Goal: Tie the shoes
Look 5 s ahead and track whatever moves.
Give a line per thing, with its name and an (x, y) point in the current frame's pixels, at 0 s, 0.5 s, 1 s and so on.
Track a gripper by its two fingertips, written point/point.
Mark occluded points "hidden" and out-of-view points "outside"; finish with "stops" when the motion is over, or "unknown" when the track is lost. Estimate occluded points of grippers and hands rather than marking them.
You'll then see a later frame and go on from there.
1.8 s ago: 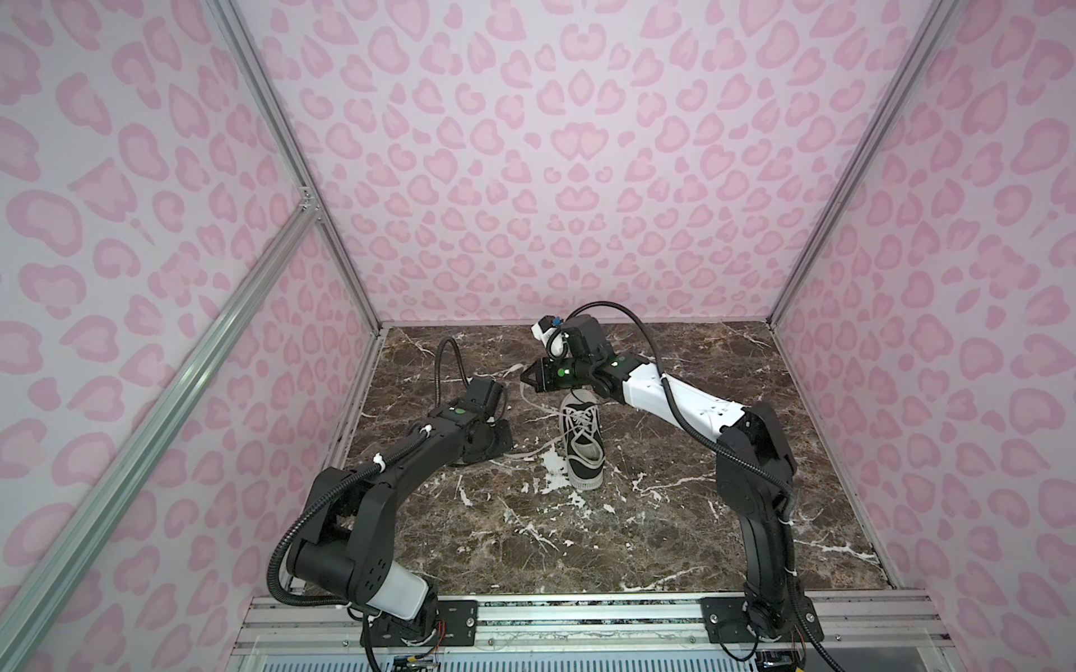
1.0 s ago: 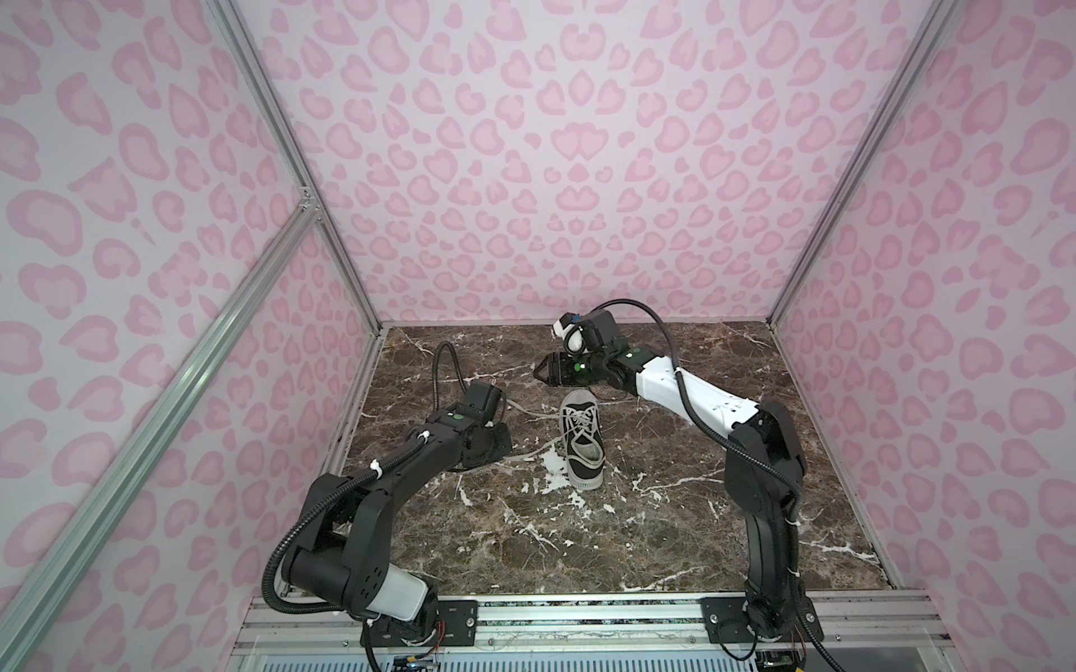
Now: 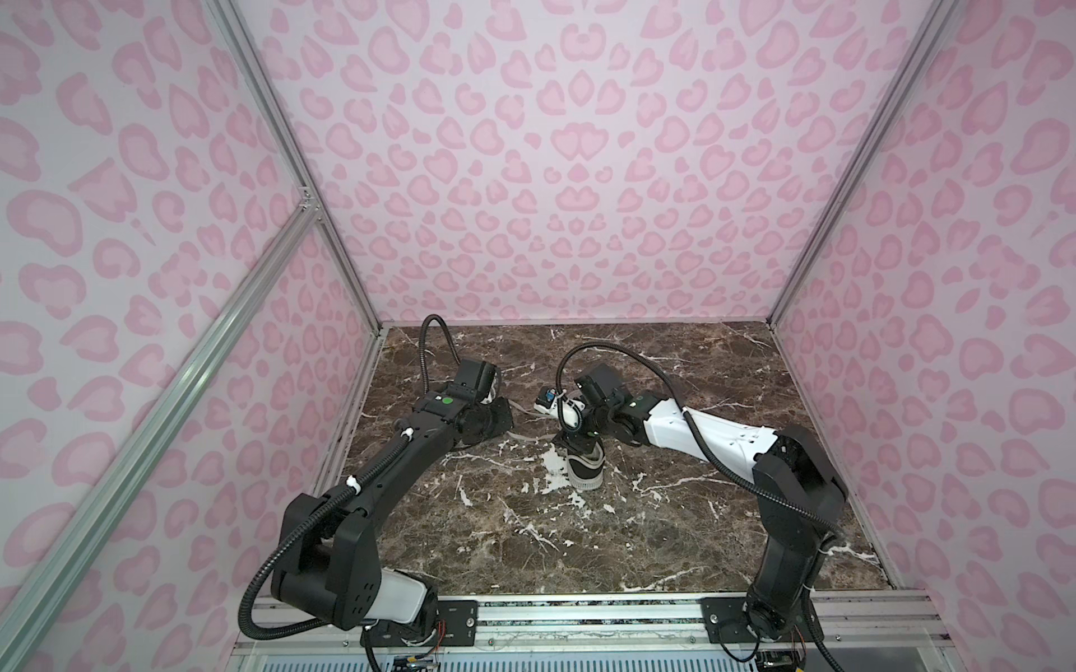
robot's left gripper: (503, 422)/(503, 422) (502, 420)/(502, 420) (502, 420)/(502, 420) (528, 428)/(528, 428) (555, 425)/(555, 425) (557, 431)/(557, 431) (558, 441)/(564, 439) (542, 442)/(563, 435) (541, 431)/(553, 426) (553, 420)/(564, 415) (559, 415)/(567, 410)
robot's right gripper: (553, 442)/(562, 420) (537, 440)/(542, 425) (538, 431)/(538, 431) (566, 415)/(566, 414) (590, 402)/(590, 401) (590, 398)/(594, 392) (590, 406)/(596, 399) (593, 408)/(602, 399) (600, 395)/(610, 389) (610, 407)/(622, 402) (616, 410)/(627, 405)

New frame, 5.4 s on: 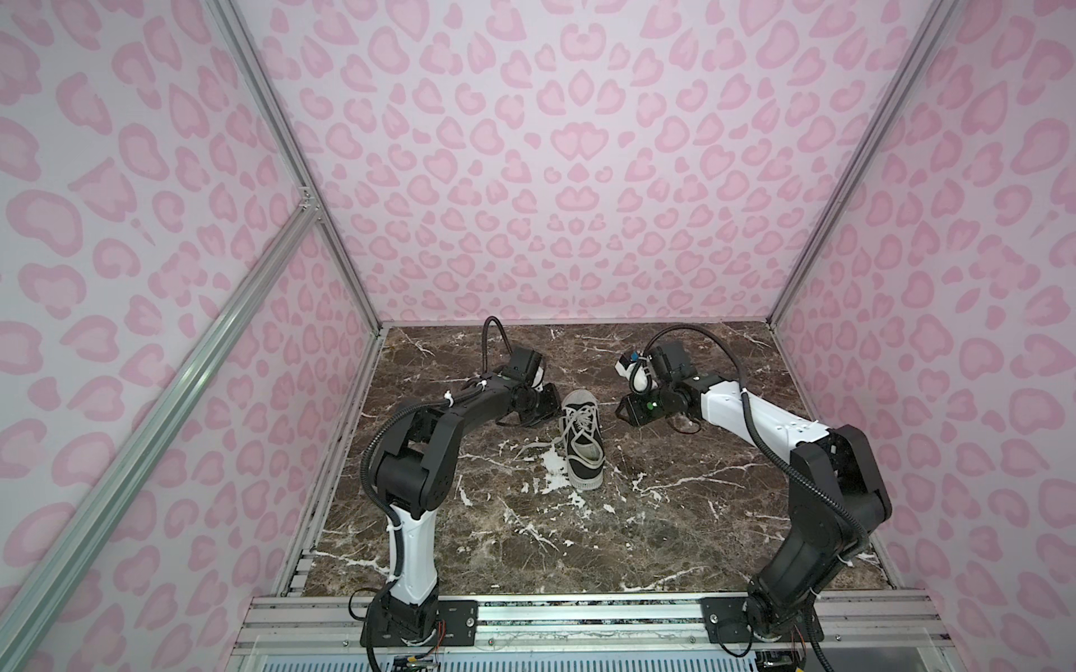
robot's left gripper: (562, 413)/(564, 412) (564, 408)/(564, 408) (566, 409)/(566, 409) (568, 410)/(568, 410) (566, 413)/(566, 413) (573, 417)/(573, 417) (576, 418)/(576, 418) stops
robot's right gripper: (617, 414)/(628, 410) (612, 424)/(621, 421) (590, 415)/(595, 414) (573, 409)/(576, 410) (576, 417)/(579, 417) (601, 413)/(605, 414) (599, 426)/(600, 427) (590, 425)/(591, 426) stops

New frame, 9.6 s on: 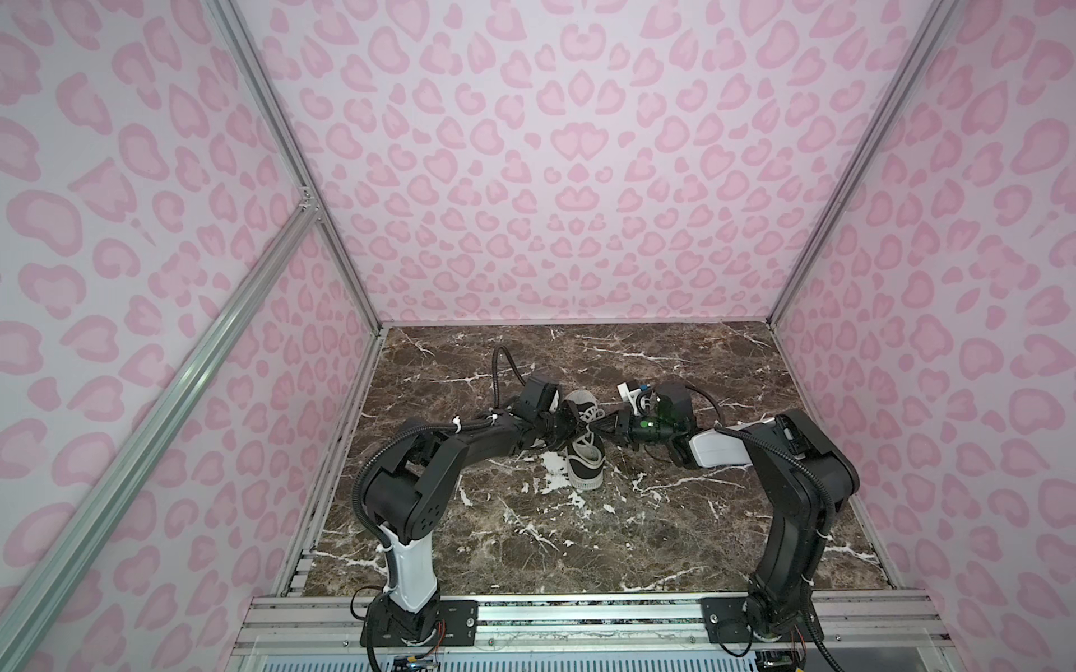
robot's left gripper: (591, 427)/(591, 427) (593, 427)/(593, 427) (591, 429)/(591, 429) (593, 426)/(593, 426) (594, 426)/(594, 426) (595, 425)/(595, 425) (594, 424)/(594, 424) (593, 424)/(593, 424) (592, 425)/(594, 422) (583, 413)/(589, 404) (589, 397)/(610, 394)

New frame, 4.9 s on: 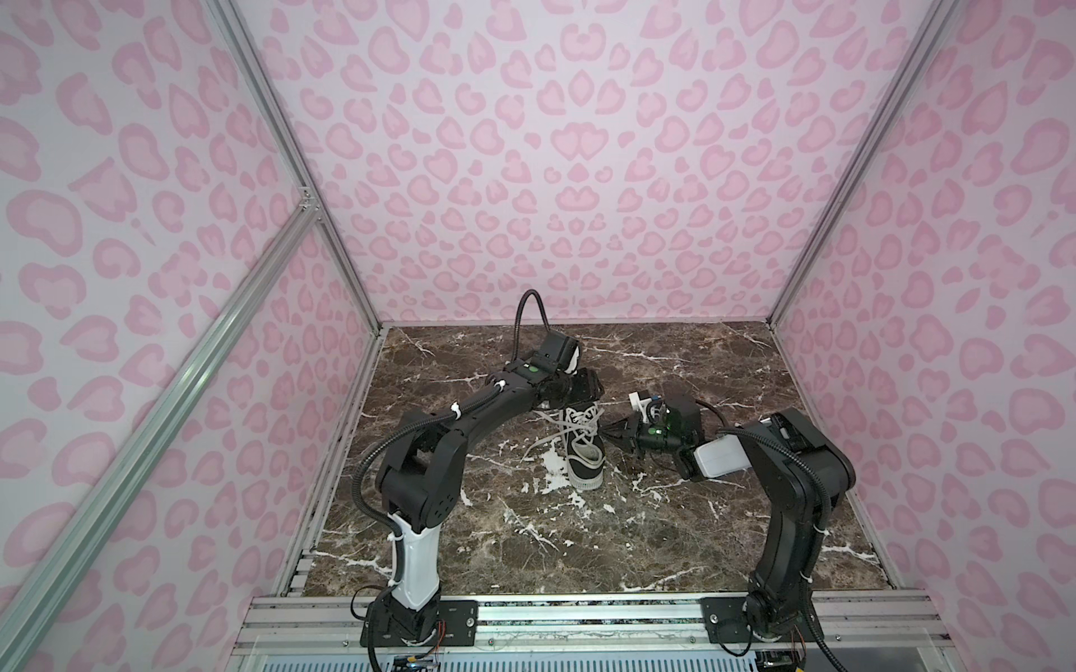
robot's left gripper: (585, 394)/(605, 389) (594, 405)/(616, 407) (596, 405)/(615, 409) (603, 409)/(617, 411) (609, 409)/(609, 409) (596, 399)/(596, 399) (579, 396)/(579, 396) stops
robot's right gripper: (599, 431)/(599, 431) (599, 430)/(599, 430) (598, 431)/(598, 431) (597, 432)/(597, 432) (597, 431)/(597, 432) (601, 432)/(601, 432) (610, 435)/(610, 436) (624, 443)/(624, 443) (611, 428)/(621, 440) (599, 419)/(604, 432) (599, 425)/(602, 433)

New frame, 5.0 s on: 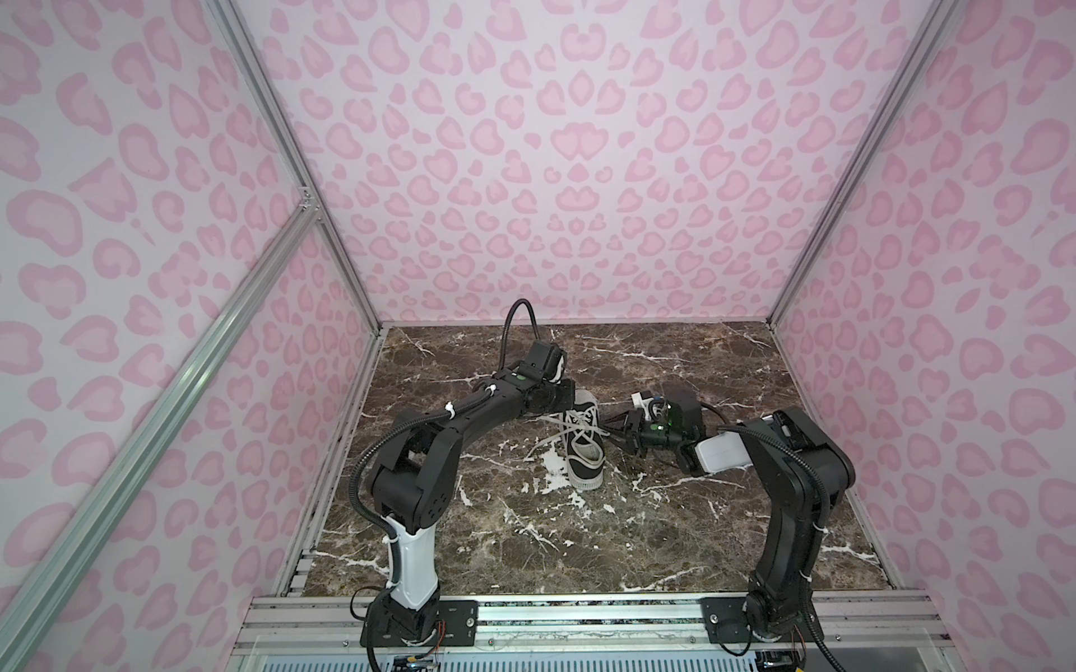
robot's left gripper: (571, 397)/(571, 397) (571, 398)/(571, 398) (566, 395)/(566, 395) (559, 394)/(559, 394) (554, 399)/(554, 399) (551, 405)/(551, 405) (552, 407)/(552, 407) (552, 403)/(552, 403) (551, 405)/(551, 405) (540, 403)/(560, 399) (528, 415)/(549, 415)
robot's right gripper: (599, 425)/(602, 433) (601, 429)/(602, 431) (610, 432)/(610, 432) (619, 437)/(619, 437) (623, 437)/(623, 437) (626, 436)/(626, 436) (628, 437)/(628, 437) (628, 438)/(629, 438) (630, 437)/(630, 437) (626, 437)/(630, 446) (640, 421)/(651, 428)

